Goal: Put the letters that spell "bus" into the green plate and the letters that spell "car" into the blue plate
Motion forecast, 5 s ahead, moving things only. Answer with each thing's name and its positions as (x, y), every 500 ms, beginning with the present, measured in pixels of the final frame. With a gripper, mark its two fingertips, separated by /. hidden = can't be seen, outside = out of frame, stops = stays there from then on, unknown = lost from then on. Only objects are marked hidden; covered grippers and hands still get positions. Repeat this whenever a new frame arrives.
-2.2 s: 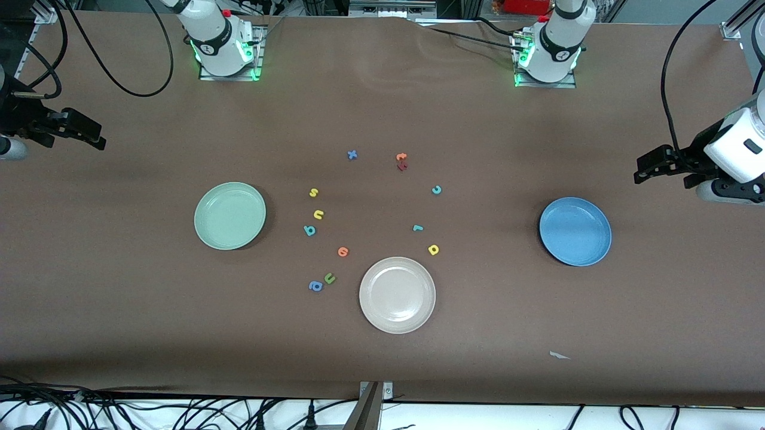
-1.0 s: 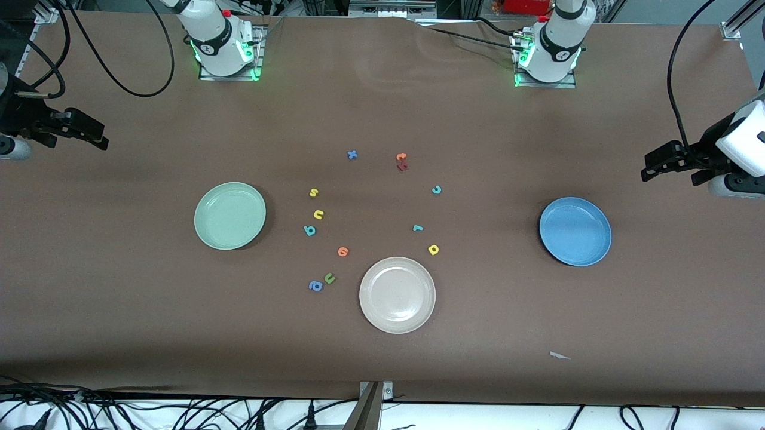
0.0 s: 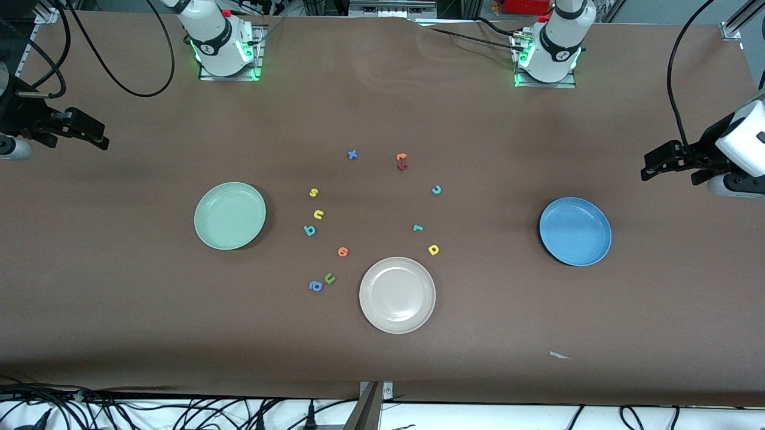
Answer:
robot's left gripper: (643, 176)/(690, 180) (643, 176)/(690, 180) (643, 176)/(690, 180) (643, 176)/(690, 180) (643, 176)/(689, 180) (642, 176)/(689, 180) (642, 176)/(689, 180) (643, 176)/(690, 180) (639, 179)/(686, 183) (636, 180)/(682, 184) (586, 185)/(629, 193)
robot's right gripper: (57, 143)/(105, 145) (58, 142)/(106, 144) (61, 140)/(109, 142) (63, 140)/(111, 141) (65, 140)/(113, 141) (72, 140)/(119, 140) (71, 140)/(118, 141) (103, 157)/(148, 157) (233, 198)/(270, 207) (287, 221)/(316, 230) (292, 225)/(315, 231)

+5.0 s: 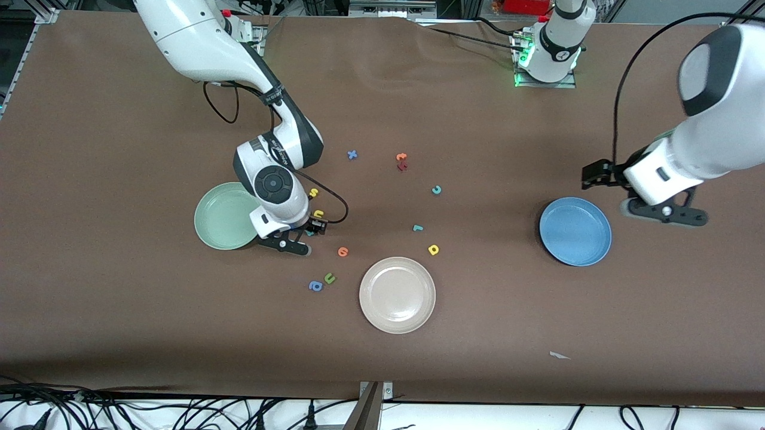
teal letter b: (310, 231) hidden hidden hidden hidden hidden hidden hidden hidden (246, 219) hidden
robot's left gripper: (583, 185)/(626, 193) (532, 192)/(572, 198) (452, 194)/(486, 196) (417, 180)/(448, 183) (418, 189)/(446, 191) (420, 188)/(444, 190) (422, 187)/(440, 189) (425, 189)/(437, 190) (426, 190)/(435, 190) (448, 208)/(458, 207) (518, 228)/(528, 227)
robot's right gripper: (292, 226)/(315, 232) (297, 229)/(318, 233) (299, 229)/(318, 233) (304, 231)/(315, 234) (278, 233)/(290, 235) (231, 218)/(246, 220) (240, 216)/(271, 223) (300, 211)/(320, 217) (308, 212)/(325, 217) (311, 212)/(323, 216) (299, 218)/(307, 220)

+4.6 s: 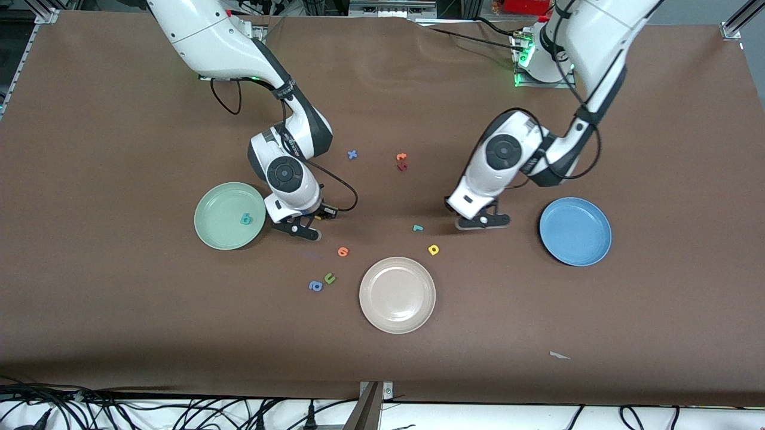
yellow letter u: (318, 215) hidden (243, 205) (243, 205) (243, 205) (243, 205) (243, 205) (243, 205) hidden (243, 205) (243, 205)
yellow letter s: hidden (313, 192) (313, 192) hidden hidden hidden hidden hidden hidden (238, 211) (238, 211)
robot's left gripper: (459, 212)/(469, 211) (528, 229)/(538, 228) (560, 232)/(570, 232) (555, 236)/(582, 236) (477, 240)/(509, 235) (439, 247)/(469, 237) (433, 255)/(461, 242) (431, 256)/(458, 242) (428, 253)/(452, 239) (432, 251)/(447, 242) (433, 251)/(445, 243)
robot's right gripper: (312, 213)/(323, 216) (288, 217)/(297, 220) (230, 204)/(242, 206) (247, 197)/(278, 204) (299, 190)/(320, 198) (301, 193)/(318, 200) (304, 193)/(320, 199) (310, 195)/(316, 197) (290, 197)/(297, 199) (224, 207)/(235, 208) (208, 203)/(243, 205)

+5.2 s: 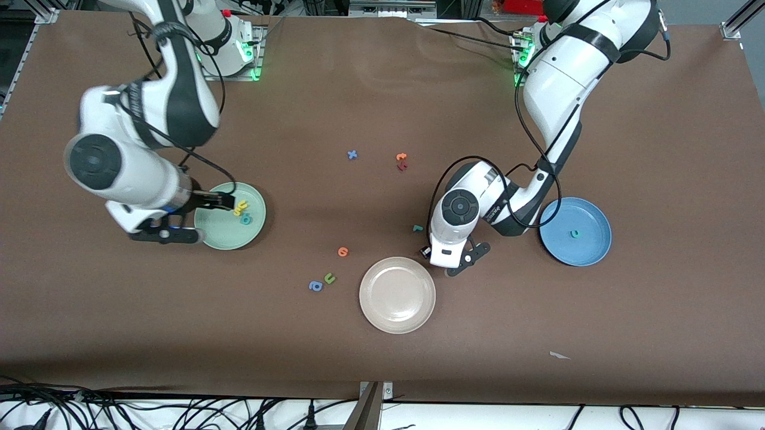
robot's left gripper: (434, 251)/(444, 244) (435, 250)/(443, 244) (437, 253)/(445, 247) (481, 254)/(490, 250) (537, 248)/(547, 246) (561, 240)/(571, 240) (557, 228)/(582, 229) (486, 211)/(518, 210) (409, 207)/(439, 205) (407, 219)/(435, 216) (408, 219)/(429, 217)
robot's right gripper: (189, 203)/(228, 206) (117, 180)/(161, 186) (98, 162)/(144, 167) (87, 161)/(133, 165) (66, 154)/(113, 158) (61, 155)/(106, 161) stops

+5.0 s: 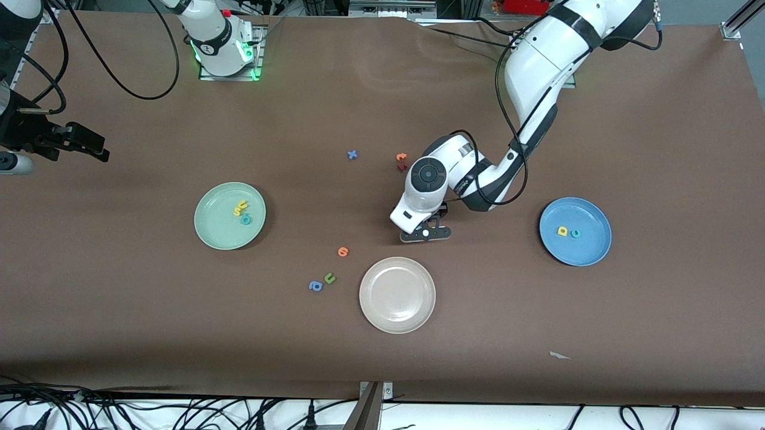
robot's left gripper: (408, 219)/(429, 217) (406, 222)/(424, 220) (405, 225)/(422, 224) (406, 225)/(419, 224) (408, 227)/(422, 226) (409, 229)/(422, 226) (411, 229)/(420, 227) (412, 229)/(419, 227) (413, 229)/(419, 227) (424, 235)/(431, 234) (479, 248)/(486, 247)

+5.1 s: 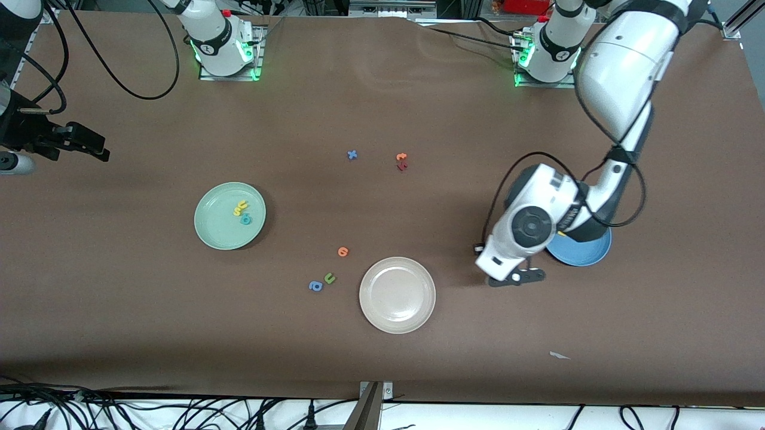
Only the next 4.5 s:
robot's left gripper: (493, 250)/(500, 249) (551, 251)/(558, 251) (576, 246)/(586, 247) (574, 245)/(606, 249) (575, 246)/(610, 250) (587, 247)/(624, 250) (602, 233)/(641, 233) (633, 181)/(678, 180) (642, 164)/(689, 164) (645, 166)/(692, 165)

